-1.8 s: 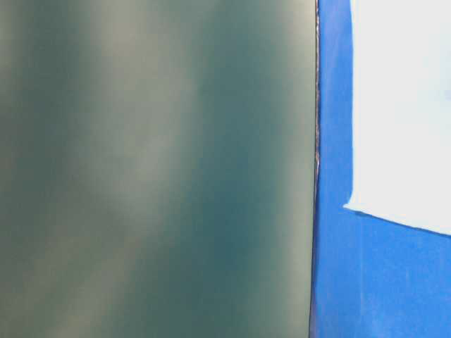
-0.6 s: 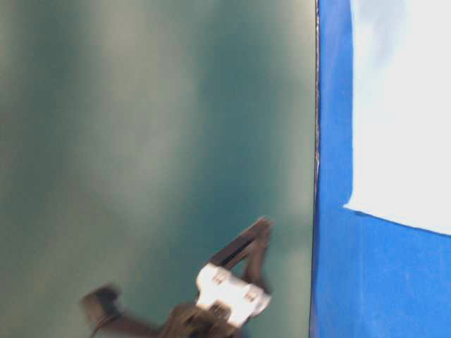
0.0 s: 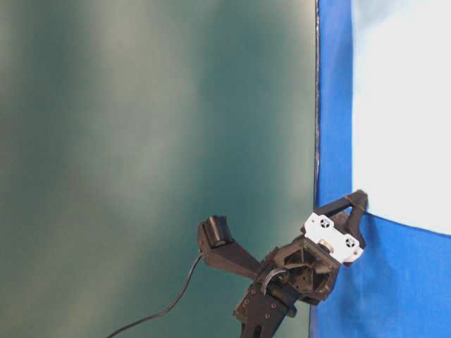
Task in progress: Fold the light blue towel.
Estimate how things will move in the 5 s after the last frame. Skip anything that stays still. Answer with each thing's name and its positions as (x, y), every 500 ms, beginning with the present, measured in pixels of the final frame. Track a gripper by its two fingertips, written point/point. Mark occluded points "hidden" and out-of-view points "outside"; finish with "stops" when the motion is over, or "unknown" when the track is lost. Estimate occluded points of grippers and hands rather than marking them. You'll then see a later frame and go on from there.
light blue towel: (403, 111) (402, 111) (390, 113) (402, 113) (413, 114) (423, 115) stops
robot's left gripper: (340, 210)/(362, 186) (358, 205)/(363, 200) (335, 201)/(338, 199) (322, 196)/(325, 193) (397, 202)/(404, 202) outside outside (397, 185)/outside (346, 183)/(390, 187) (380, 189)/(425, 188) (407, 194)/(424, 194)

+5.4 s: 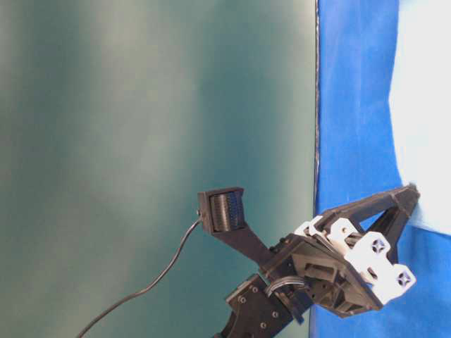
light blue towel: (423, 115) (378, 123) (325, 114) (321, 100) (324, 87) (342, 107) (329, 61) (327, 15) (397, 37) (395, 87) (396, 94)
robot's left gripper: (417, 195)/(423, 195) (307, 192)/(311, 192) (236, 185)/(239, 184) (245, 163)/(248, 163) (235, 70)/(238, 68) (253, 76)/(256, 75) outside outside (380, 18)/(387, 14) (407, 96)/(414, 93) (402, 115)/outside
robot's right gripper: outside outside outside outside (228, 91)/(224, 84) (221, 134)/(218, 126) (234, 110)/(230, 102) (241, 47)/(236, 40) (282, 118)/(277, 112) (286, 148)/(281, 141) (297, 154)/(279, 131)

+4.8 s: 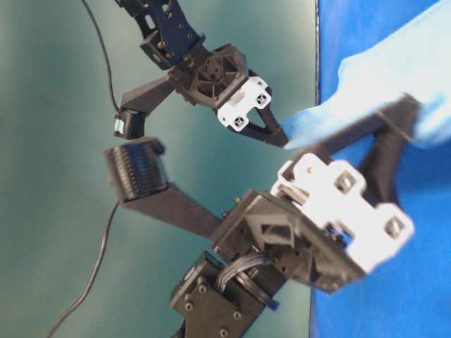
light blue towel: (395, 88) (398, 104) (399, 108) (399, 110) (399, 110) (399, 110) (399, 110) (400, 106) (393, 103) (383, 102) (381, 99)
robot's left gripper: (406, 99)/(421, 93) (357, 167)/(399, 170) (253, 245)/(262, 257) (215, 286)/(214, 299) (217, 250)/(219, 247) (270, 197)/(283, 176) (320, 181)/(338, 157) (348, 179)/(353, 174) (342, 175)/(346, 172) (310, 172)/(314, 168) (308, 160)/(312, 157)
robot's right gripper: (290, 152)/(280, 141) (281, 148)/(265, 126) (238, 79)/(230, 66) (220, 8)/(222, 10) (236, 29)/(236, 21) (304, 76)/(291, 57) (362, 84)/(343, 64) (360, 79)/(353, 71) (355, 76)/(348, 68) (323, 76)/(318, 68) (315, 56)/(309, 50)

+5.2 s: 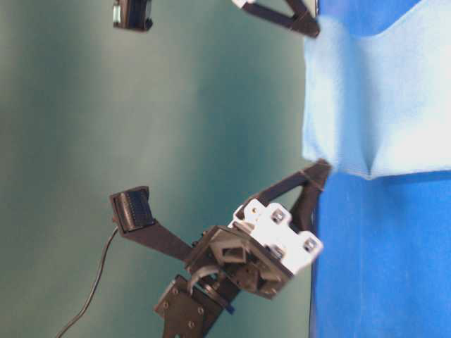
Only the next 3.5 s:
light blue towel: (381, 97) (403, 87) (411, 86) (418, 85) stops
robot's left gripper: (316, 159)/(321, 156) (394, 162)/(403, 162) (445, 163)/outside (420, 155)/outside (311, 182)/(344, 194) (201, 286)/(212, 311) outside outside
robot's right gripper: (323, 39)/(317, 35) outside/(382, 1) outside outside/(411, 12) outside/(317, 12) outside outside outside

